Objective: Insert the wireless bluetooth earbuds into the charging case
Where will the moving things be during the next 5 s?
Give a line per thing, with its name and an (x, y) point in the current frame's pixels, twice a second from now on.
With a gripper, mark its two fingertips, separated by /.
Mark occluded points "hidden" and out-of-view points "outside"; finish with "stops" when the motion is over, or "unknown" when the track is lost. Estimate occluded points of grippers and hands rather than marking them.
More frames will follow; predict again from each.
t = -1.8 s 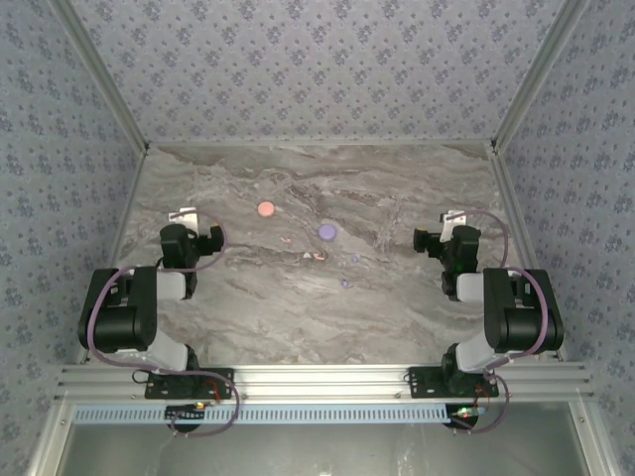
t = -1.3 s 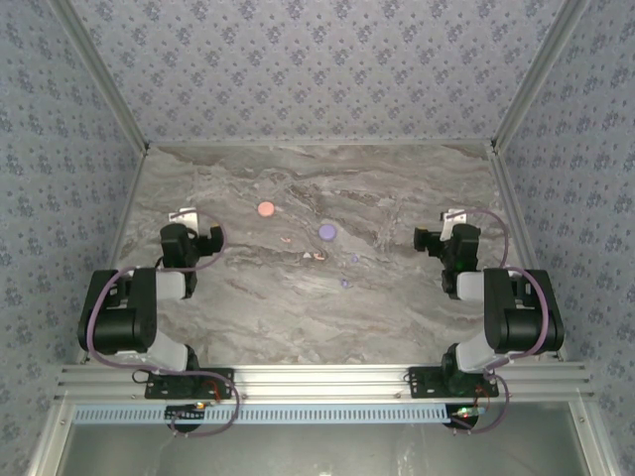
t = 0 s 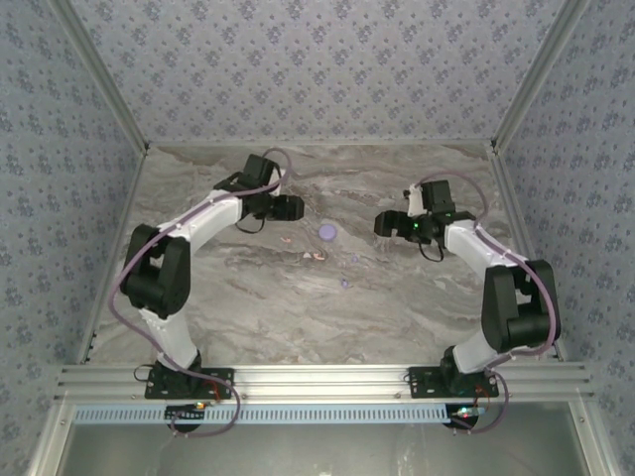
robot's left gripper: (277, 212)/(299, 212) (306, 214)/(311, 213) (310, 223)/(311, 222) (312, 229)/(312, 229) (314, 236)/(314, 236) (314, 243)/(314, 243) (306, 222)/(307, 222) (309, 224)/(310, 224) (312, 232)/(312, 232) (316, 241)/(316, 241) (310, 232)/(313, 231)
robot's right gripper: (377, 227)/(404, 232) (345, 224)/(350, 225) (336, 233)/(339, 233) (335, 235)/(338, 236) (333, 229)/(336, 229) (335, 226)/(336, 227) (339, 238)/(340, 238) (334, 238)/(336, 238) (333, 232)/(334, 232) (334, 226)/(336, 226) (344, 226)/(349, 228)

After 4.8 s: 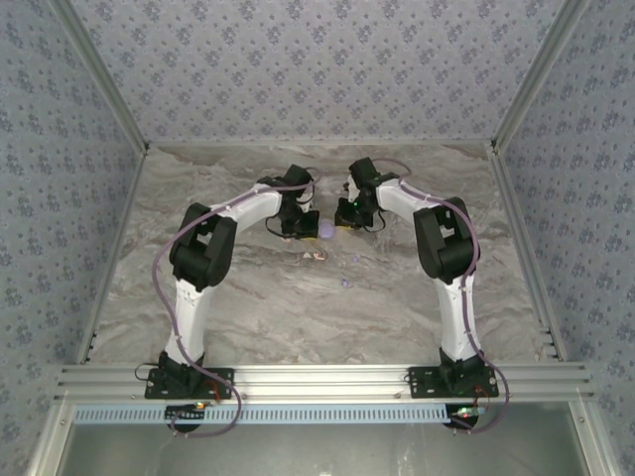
purple charging case: (326, 230) (326, 231) (326, 231) (325, 232) (324, 233) (324, 233) (324, 232) (324, 232) (324, 231) (323, 214) (321, 196)
robot's left gripper: (313, 238)/(314, 238) (305, 227)/(313, 224) (308, 229)/(317, 225) (309, 232)/(318, 227) (314, 235)/(323, 230) (318, 234)/(325, 230) (319, 233)/(325, 228) (320, 230)/(326, 224) (321, 230)/(327, 224) (324, 232)/(328, 228) (322, 217)/(326, 214)
robot's right gripper: (338, 225)/(341, 226) (339, 224)/(345, 227) (330, 224)/(337, 227) (331, 227)/(336, 229) (331, 228)/(335, 229) (330, 228)/(334, 230) (331, 227)/(335, 229) (332, 227)/(336, 229) (331, 227)/(336, 230) (332, 230)/(337, 233) (345, 219)/(355, 225)

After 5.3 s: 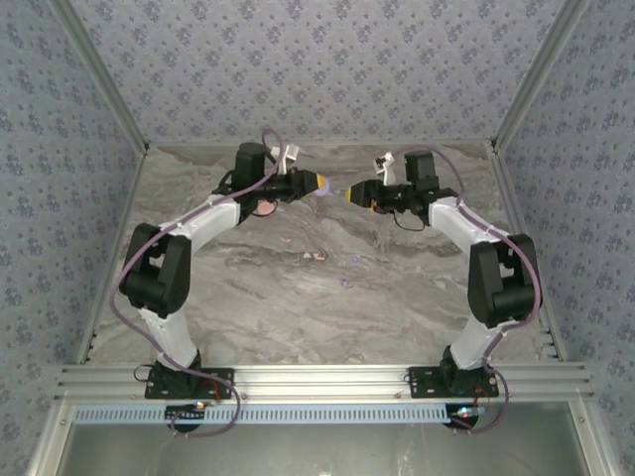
purple charging case: (320, 185) (324, 178) (329, 178) (330, 178) (331, 179) (332, 181) (332, 182) (332, 184) (334, 188) stops
robot's left gripper: (321, 186)/(324, 184) (326, 177)/(328, 176) (332, 179)/(334, 178) (332, 178)/(334, 177) (332, 179)/(334, 178) (331, 182)/(335, 181) (331, 182)/(334, 181) (330, 186)/(332, 185) (333, 189)/(335, 189) stops
robot's right gripper: (345, 197)/(354, 200) (333, 193)/(339, 194) (330, 186)/(334, 186) (329, 184)/(333, 185) (332, 185)/(334, 185) (333, 188)/(336, 188) (334, 187)/(337, 187) (338, 186)/(343, 187) stops

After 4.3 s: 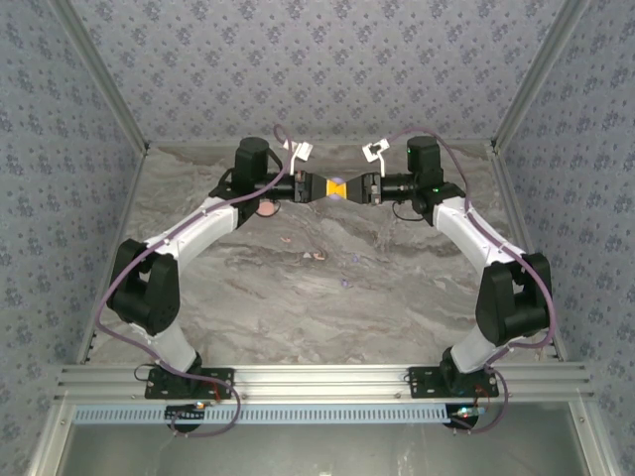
purple charging case: (335, 188) (336, 187) (337, 189) (340, 187) (336, 187) (336, 187) (339, 187) (340, 191) (341, 196) (342, 201) (343, 202)
robot's left gripper: (335, 188)/(336, 188) (334, 188)/(337, 188) (333, 190)/(336, 190) (332, 189)/(337, 189) (332, 192)/(337, 192) (335, 192)/(337, 192) (336, 191)/(338, 192) (335, 191)/(337, 194) (341, 200)/(342, 204) (341, 202)/(342, 206) (341, 207)/(342, 211)
robot's right gripper: (336, 191)/(339, 190) (339, 189)/(341, 189) (341, 191)/(342, 191) (344, 189)/(346, 188) (340, 189)/(341, 189) (339, 189)/(341, 189) (342, 190)/(347, 188) (351, 195)/(360, 192) (345, 204)/(355, 198) (347, 201)/(358, 195) (350, 195)/(362, 190)

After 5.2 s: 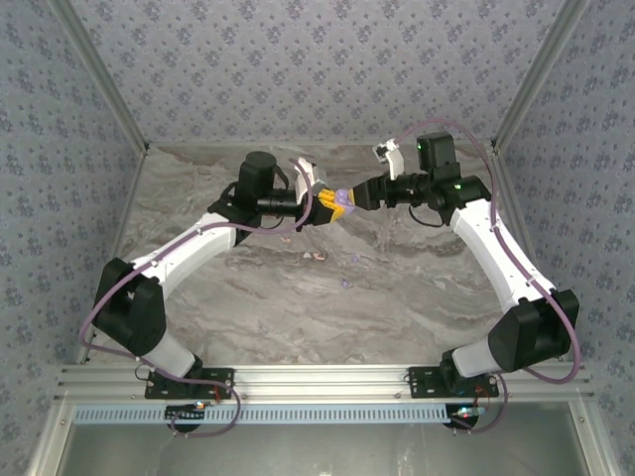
purple charging case: (343, 201) (344, 199) (333, 211) (323, 217) stops
robot's left gripper: (341, 205)/(342, 210) (342, 203)/(343, 207) (330, 213)/(332, 217) (320, 222)/(322, 225) stops
robot's right gripper: (349, 194)/(362, 189) (352, 192)/(366, 186) (364, 197)/(380, 194) (356, 239)/(367, 240) (345, 261)/(350, 261) (347, 267)/(352, 267) (356, 258)/(361, 258) (359, 252)/(364, 252) (359, 251)/(363, 251) (354, 260)/(357, 260) (357, 256)/(359, 256)

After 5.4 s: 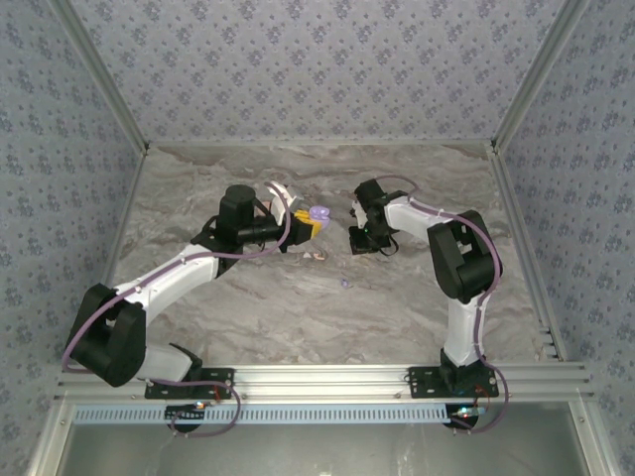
robot's right gripper: (356, 252)/(359, 252) (351, 245)/(361, 245) (348, 247)/(360, 247) (346, 248)/(357, 247) (346, 249)/(356, 248) (347, 249)/(356, 248) (350, 248)/(357, 247) (362, 246)/(368, 247) stops

